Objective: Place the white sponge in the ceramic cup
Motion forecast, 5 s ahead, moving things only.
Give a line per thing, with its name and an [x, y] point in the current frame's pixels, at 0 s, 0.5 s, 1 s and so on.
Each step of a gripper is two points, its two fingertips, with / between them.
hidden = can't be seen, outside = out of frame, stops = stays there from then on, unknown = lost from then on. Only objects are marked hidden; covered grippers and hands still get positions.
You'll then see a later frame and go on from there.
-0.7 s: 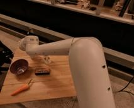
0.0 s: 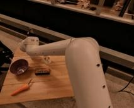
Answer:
robot gripper: [21, 48]/[27, 47] [21, 48]/[28, 47] [21, 48]/[28, 46] [22, 49]/[28, 47] [23, 50]/[29, 48] [23, 51]/[28, 49] [23, 51]/[27, 49] [23, 51]/[26, 50] [22, 50]/[25, 48] [22, 49]/[25, 48] [23, 49]/[27, 49]

